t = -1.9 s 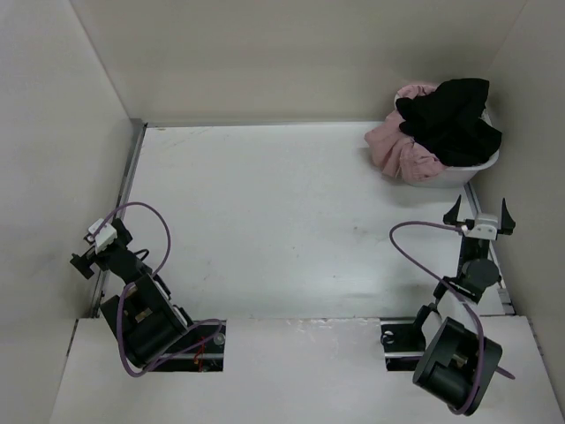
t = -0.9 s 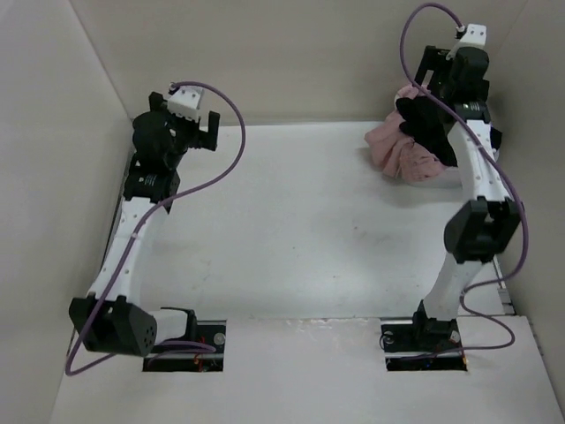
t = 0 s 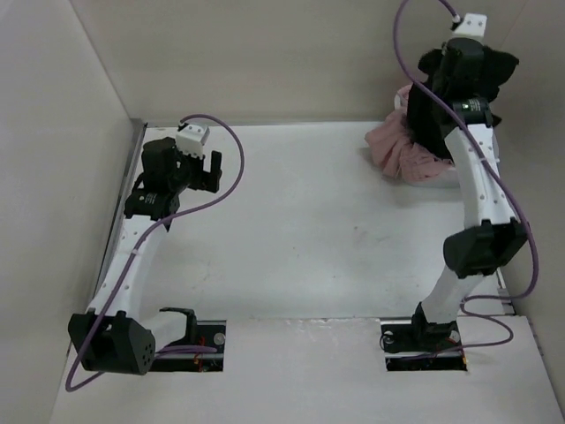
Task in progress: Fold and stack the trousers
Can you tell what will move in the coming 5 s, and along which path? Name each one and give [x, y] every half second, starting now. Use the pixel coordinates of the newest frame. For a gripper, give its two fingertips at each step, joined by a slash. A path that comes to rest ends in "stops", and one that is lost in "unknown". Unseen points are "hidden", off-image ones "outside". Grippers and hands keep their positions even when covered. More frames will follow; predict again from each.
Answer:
black trousers: [454, 97] [275, 134] [251, 204] [249, 215] [269, 220] [281, 233] [279, 237] [281, 237] [261, 226] [251, 234] [253, 234]
robot's left gripper: [191, 161]/[221, 171] [130, 163]/[169, 161] [172, 184]/[205, 197] [226, 251]/[240, 273] [203, 247]/[204, 248] [171, 244]/[176, 245] [203, 221]/[221, 243] [233, 253]/[239, 271] [168, 200]/[170, 201] [107, 234]/[110, 234] [108, 246]/[111, 246]
robot's right gripper: [442, 68]/[443, 68] [315, 86]/[319, 85] [329, 202]/[358, 204] [279, 203]/[303, 203] [327, 212]/[327, 212] [362, 240]/[385, 254] [323, 189]/[350, 198] [332, 203]/[340, 206] [338, 165]/[338, 165] [375, 241]/[383, 248] [381, 249]/[388, 258]

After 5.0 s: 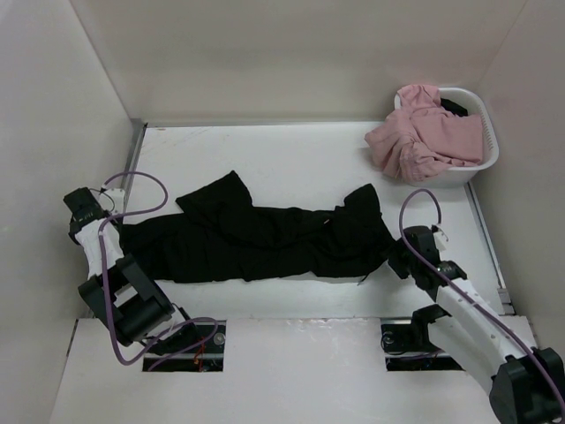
black trousers: [253, 236] [251, 222] [238, 138] [278, 224] [279, 230] [273, 234] [270, 236] [266, 238] [262, 237] stops
robot's left gripper: [108, 245]/[111, 246] [106, 193]/[108, 194] [63, 144]/[67, 144] [109, 254]/[113, 254] [85, 246]/[111, 255] [172, 136]/[197, 153] [192, 155]/[210, 165] [130, 179]/[155, 190] [141, 175]/[162, 185] [145, 174]/[147, 175] [150, 209]/[157, 218]
robot's right gripper: [381, 251]/[389, 261] [370, 180]/[370, 180] [405, 149]/[405, 149] [400, 251]/[400, 251] [429, 246]/[438, 277] [413, 215]/[431, 241] [395, 213]/[413, 237] [393, 214]/[412, 236] [383, 204]/[404, 221] [393, 212]/[393, 212] [412, 217]/[412, 217]

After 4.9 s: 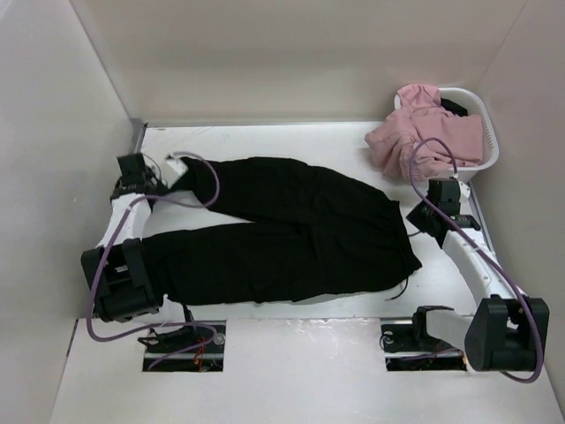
black trousers: [260, 236] [259, 237] [259, 237] [259, 237] [259, 238] [254, 239] [252, 240] [252, 240] [251, 239] [247, 234] [251, 245]
robot's left gripper: [145, 193]/[149, 196] [106, 157]/[130, 175] [117, 175]/[145, 186] [129, 187]/[144, 192] [135, 193]/[136, 194] [109, 179]/[111, 180] [109, 193]/[111, 194] [109, 181]/[111, 182] [109, 181]/[111, 182] [96, 155]/[98, 156] [93, 191]/[95, 192]
robot's right gripper: [411, 217]/[411, 217] [382, 199]/[404, 212] [368, 183]/[393, 196] [366, 196]/[393, 206] [380, 203]/[380, 203] [344, 182]/[372, 193] [351, 178]/[365, 200] [350, 193]/[363, 214] [358, 211]/[358, 211] [363, 184]/[363, 184] [385, 223]/[391, 230]

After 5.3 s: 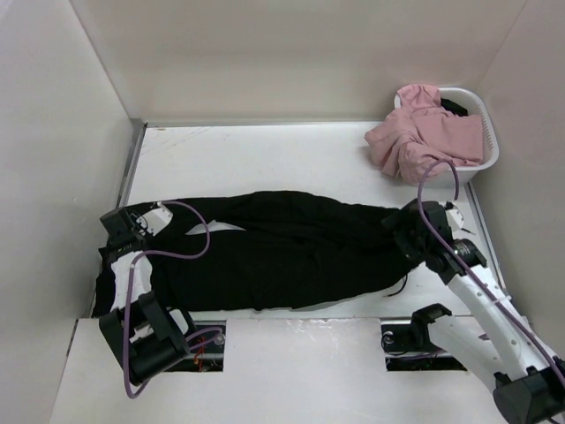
black trousers: [254, 254] [257, 252] [257, 252] [257, 252] [257, 252] [256, 252] [253, 248] [251, 252] [250, 263] stops
robot's left gripper: [121, 237]/[123, 238] [118, 231]/[120, 233] [111, 236]/[113, 237] [110, 230]/[112, 232] [108, 215]/[110, 216] [107, 210]/[109, 212] [73, 187]/[75, 188] [91, 231]/[93, 232] [113, 252]/[115, 253] [115, 249]/[116, 251] [104, 232]/[106, 234]
robot's right gripper: [384, 220]/[402, 246] [373, 185]/[389, 211] [371, 192]/[388, 213] [373, 186]/[387, 208] [366, 191]/[378, 212] [365, 206]/[365, 206] [386, 180]/[386, 180] [394, 220]/[400, 228] [383, 208]/[407, 229] [361, 216]/[390, 222] [371, 261]/[377, 263]

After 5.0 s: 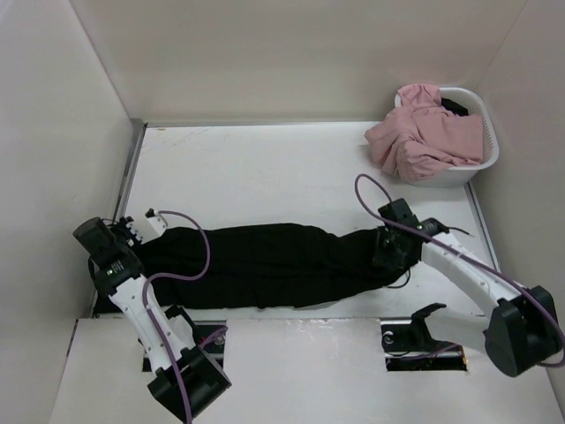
black trousers: [248, 266] [248, 266] [248, 266] [246, 267] [245, 269] [244, 269] [245, 269] [247, 264] [259, 238] [261, 232] [259, 232]
robot's left gripper: [105, 231]/[107, 233] [122, 222]/[123, 225] [107, 220]/[108, 222] [50, 214]/[52, 215] [87, 271]/[97, 279] [106, 256]/[127, 280] [159, 222]/[166, 245] [181, 235]/[182, 260] [185, 196]/[192, 220] [114, 229]/[128, 253] [111, 257]/[114, 262]
robot's right gripper: [371, 264]/[378, 267] [394, 242]/[407, 271] [404, 244]/[404, 244] [419, 221]/[419, 221] [416, 240]/[425, 269] [377, 226]/[403, 244] [340, 266]/[369, 277] [336, 263]/[363, 277] [345, 220]/[370, 234] [389, 221]/[409, 244] [392, 243]/[406, 271]

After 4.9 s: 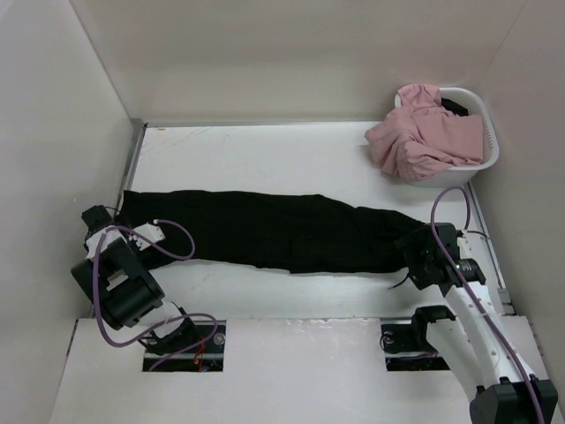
black trousers: [260, 232] [257, 230] [254, 229] [251, 223] [257, 227] [259, 228] [270, 230] [269, 232] [253, 232] stops
robot's left gripper: [110, 249]/[118, 264] [103, 248]/[105, 250] [100, 197]/[101, 199] [94, 177]/[96, 179] [104, 231]/[114, 246] [78, 204]/[94, 219] [105, 191]/[124, 192] [152, 218]/[167, 221] stops
robot's right gripper: [395, 245]/[408, 272] [401, 252]/[401, 252] [412, 229]/[412, 229] [413, 232]/[413, 232] [398, 236]/[408, 264] [392, 241]/[397, 259] [429, 237]/[429, 237] [335, 205]/[336, 205] [256, 237]/[287, 230] [328, 208]/[355, 219] [327, 239]/[346, 251]

